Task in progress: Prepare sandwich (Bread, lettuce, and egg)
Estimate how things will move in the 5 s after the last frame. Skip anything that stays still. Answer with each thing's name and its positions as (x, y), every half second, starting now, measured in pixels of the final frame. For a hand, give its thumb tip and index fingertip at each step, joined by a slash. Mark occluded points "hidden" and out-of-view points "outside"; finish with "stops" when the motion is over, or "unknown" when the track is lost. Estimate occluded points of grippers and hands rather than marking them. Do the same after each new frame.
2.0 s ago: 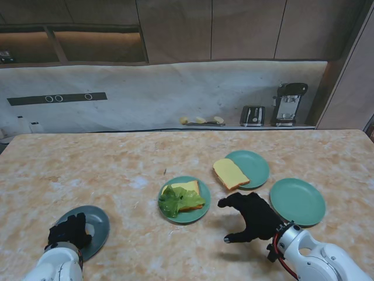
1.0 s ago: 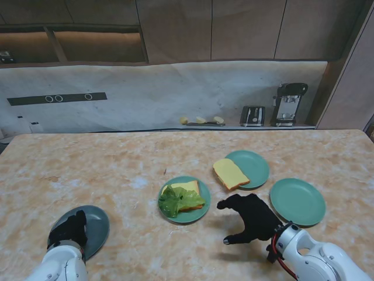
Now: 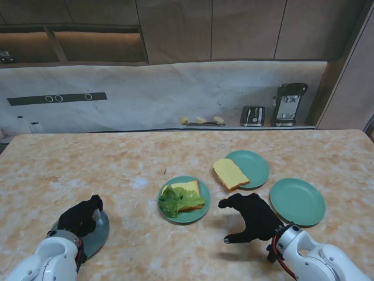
fried egg: (92, 215) (123, 194) (155, 182) (171, 183) (174, 189) (178, 195) (183, 201) stops
left hand: (93, 222)/(100, 204) (124, 201)/(133, 186) (156, 188)/(166, 176) (172, 189)/(183, 178) (176, 195)/(187, 184) (179, 200)/(191, 188) (183, 203)/(193, 186) (175, 192)/(178, 170) (162, 204)/(160, 181) (155, 216)/(155, 192) (157, 221)/(157, 197)
right hand: (224, 240)/(219, 205) (227, 239)/(222, 204) (230, 238)/(226, 204) (234, 238)/(231, 204) (235, 238)/(232, 205) (235, 238)/(233, 205) (236, 238)/(233, 205) (236, 225)/(231, 192) (238, 209)/(233, 179) (234, 203)/(227, 172) (232, 199)/(222, 167)

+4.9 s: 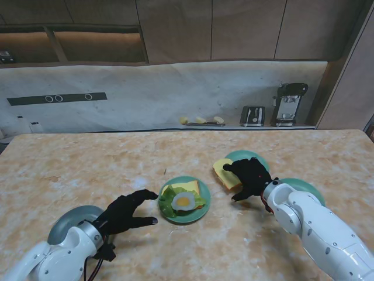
bread slice: (231, 174) (231, 174) (231, 174) (231, 173) (231, 170) (232, 164) (233, 161) (229, 160) (219, 162) (204, 172) (192, 180)
left hand: (157, 221)/(157, 197) (156, 222)/(157, 198) (154, 221)/(155, 197) (153, 220)/(153, 197) (152, 219)/(153, 195) (151, 218)/(152, 194) (150, 217)/(151, 193) (149, 217)/(149, 192) (148, 217)/(149, 192) (151, 219)/(152, 194) (154, 222)/(155, 196)
right hand: (232, 199)/(223, 167) (229, 198)/(219, 165) (228, 196)/(220, 167) (231, 188)/(221, 167) (231, 181)/(224, 166) (233, 173)/(227, 164) (236, 163)/(231, 155) (234, 157)/(230, 149) (224, 157)/(224, 148) (211, 166)/(211, 157) (199, 174)/(201, 164)

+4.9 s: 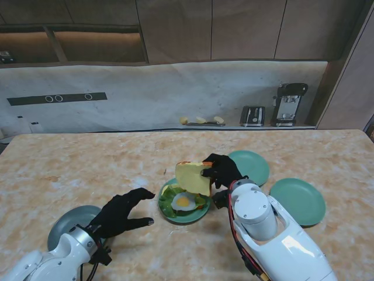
bread slice: (193, 178) (184, 186) (181, 191) (182, 193) (184, 194) (184, 194) stops
left hand: (154, 221)/(155, 196) (154, 223)/(155, 196) (154, 223)/(155, 197) (152, 222)/(154, 196) (151, 222)/(153, 196) (151, 222)/(153, 196) (151, 221)/(153, 196) (151, 219)/(152, 193) (151, 214)/(152, 189) (154, 210)/(153, 186) (155, 210)/(154, 187)
right hand: (201, 173)/(203, 163) (192, 180)/(194, 170) (189, 185)/(191, 174) (189, 187)/(192, 176) (191, 187)/(196, 176) (193, 187)/(197, 177) (194, 189)/(197, 176) (197, 186)/(200, 167) (205, 181)/(209, 157) (222, 198)/(227, 171) (232, 210)/(238, 181)

